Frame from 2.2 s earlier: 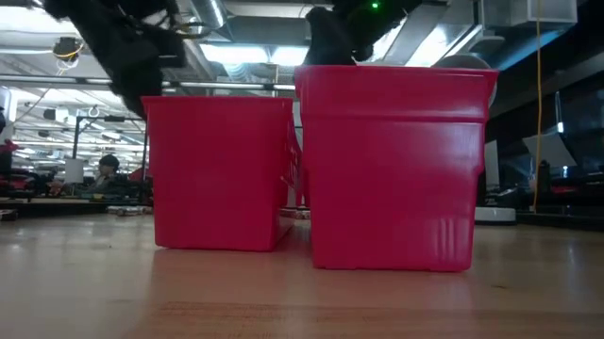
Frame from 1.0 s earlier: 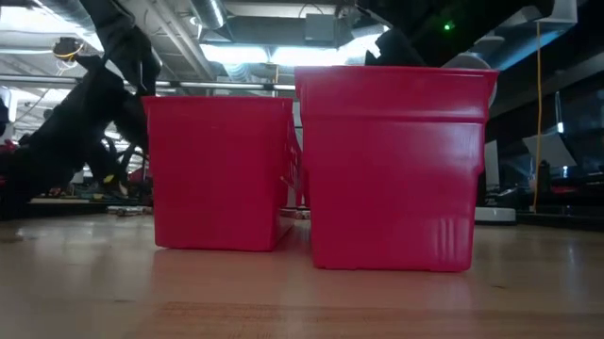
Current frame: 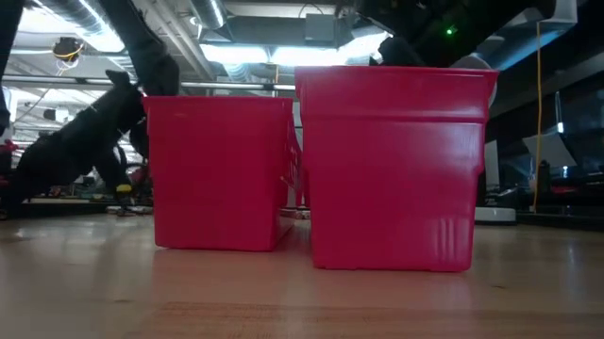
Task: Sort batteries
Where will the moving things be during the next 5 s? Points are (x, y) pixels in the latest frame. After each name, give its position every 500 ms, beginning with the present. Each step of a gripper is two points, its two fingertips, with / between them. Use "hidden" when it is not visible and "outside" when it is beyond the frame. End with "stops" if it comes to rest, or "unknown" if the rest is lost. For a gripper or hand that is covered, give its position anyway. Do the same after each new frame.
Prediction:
dark cylindrical battery: (6, 216) (6, 216) (14, 214) (49, 200) (85, 186) (219, 106) hidden hidden hidden hidden hidden
robot's left gripper: (10, 199)/(1, 205) outside outside outside (80, 184)/(79, 185) (222, 113)/(222, 111) (314, 87)/(314, 84) (339, 128)/(338, 120) (287, 95)/(281, 85) (53, 145)/(43, 145) outside
robot's right gripper: (337, 119)/(342, 115) (347, 137)/(351, 132) (351, 141)/(355, 135) (346, 134)/(352, 129) (350, 123)/(356, 118) (380, 115)/(389, 111) (390, 102)/(403, 99) (392, 106)/(405, 102) (393, 108)/(406, 104) (394, 109)/(406, 105) (397, 122)/(409, 118)

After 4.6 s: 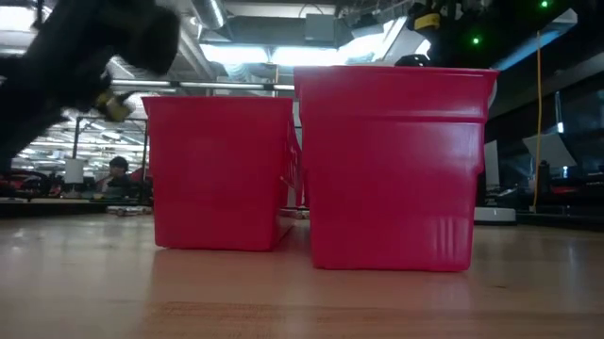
grey cylindrical battery: hidden hidden hidden hidden hidden hidden hidden (36, 159) (243, 75) hidden hidden
robot's left gripper: (9, 156)/outside outside outside outside outside outside outside (41, 167)/(26, 165) (239, 59)/(236, 39) (329, 114)/(333, 101) (344, 131)/(349, 121)
robot's right gripper: (394, 110)/(406, 106) (397, 125)/(408, 121) (393, 120)/(404, 118) (394, 119)/(404, 116) (394, 119)/(404, 116) (394, 119)/(404, 116) (394, 120)/(404, 117) (393, 120)/(403, 117) (394, 114)/(404, 111) (402, 96)/(413, 93) (412, 103)/(422, 100)

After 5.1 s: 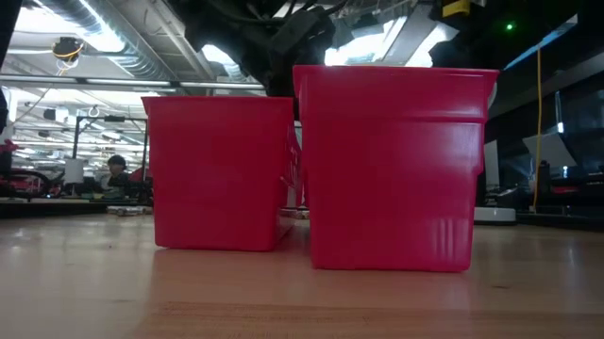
copper and black battery: hidden hidden hidden hidden hidden hidden (555, 169) (427, 82) (296, 72) hidden hidden
robot's left gripper: (345, 128)/(352, 117) (338, 85)/(343, 68) (279, 58)/(281, 40) (258, 65)/(253, 46) (257, 67)/(249, 50) (257, 67)/(249, 49) (248, 82)/(242, 72) (236, 106)/(238, 105) (214, 137)/(225, 138) (194, 157)/(210, 153) (155, 173)/(177, 171)
robot's right gripper: (412, 106)/(422, 103) (435, 121)/(440, 118) (585, 149)/(571, 144) outside outside outside (573, 186)/(569, 185) (443, 92)/(443, 93) (286, 41)/(287, 43) (263, 102)/(265, 102) (262, 131)/(263, 131)

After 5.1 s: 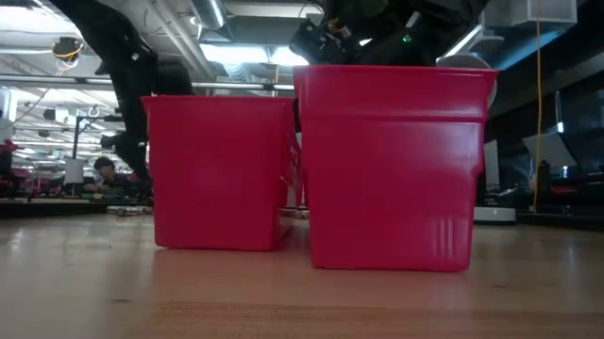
robot's left gripper: (150, 179)/(173, 179) (126, 199)/(150, 202) (120, 206)/(146, 210) (124, 215)/(142, 217) (153, 202)/(156, 202) (250, 108)/(252, 106) (315, 80)/(317, 76) (333, 135)/(335, 132) (335, 151)/(339, 147) (287, 106)/(290, 106) (161, 151)/(159, 153)
robot's right gripper: (261, 131)/(264, 132) (259, 127)/(263, 121) (310, 88)/(309, 89) (380, 79)/(378, 83) (422, 103)/(420, 108) (421, 105)/(421, 109) (415, 94)/(416, 99) (414, 91)/(415, 98) (414, 92)/(415, 98) (417, 96)/(417, 102) (419, 100)/(419, 106)

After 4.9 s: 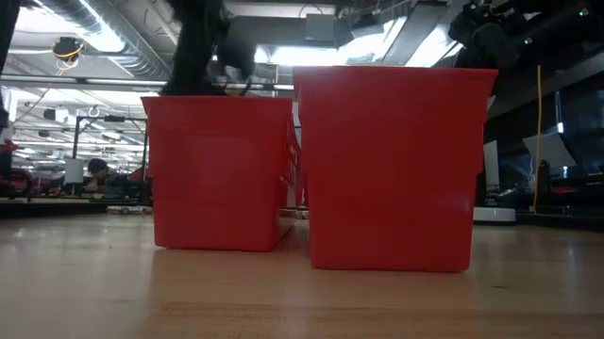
silver cylindrical battery: (119, 210) (119, 210) (127, 210) (136, 211) hidden hidden hidden hidden hidden hidden hidden
robot's left gripper: (176, 138)/(175, 140) (147, 183)/(141, 188) (140, 203)/(133, 209) (130, 216)/(126, 218) (158, 200)/(157, 201) (252, 115)/(252, 114) (325, 80)/(325, 78) (354, 126)/(354, 124) (350, 131)/(349, 127) (341, 96)/(337, 91) (334, 73)/(328, 67)
robot's right gripper: (419, 100)/(419, 105) (422, 104)/(421, 109) (421, 104)/(421, 109) (421, 104)/(421, 109) (421, 104)/(421, 109) (421, 104)/(421, 109) (421, 104)/(421, 109) (421, 103)/(421, 110) (425, 57)/(421, 71) (480, 32)/(464, 56) outside

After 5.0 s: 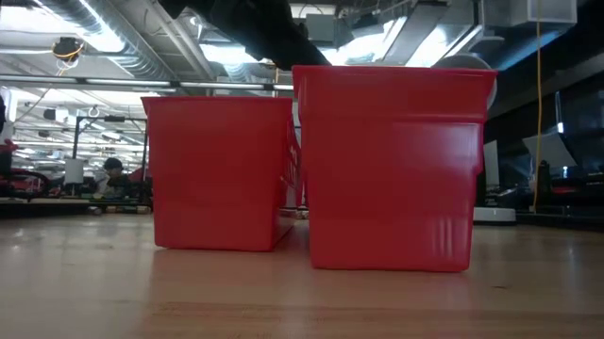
robot's left gripper: (334, 73)/(328, 67) (335, 71)/(328, 65) (333, 72)/(327, 67) (331, 71)/(325, 65) (290, 75)/(283, 65) (266, 83)/(258, 75) (242, 109)/(233, 106) (251, 90)/(243, 86) (273, 48)/(266, 40) (278, 37)/(272, 27) (281, 30)/(277, 18)
robot's right gripper: outside outside outside outside outside (394, 46)/(393, 49) (353, 131)/(352, 134) (349, 91)/(347, 99) (515, 48)/(500, 64) outside outside

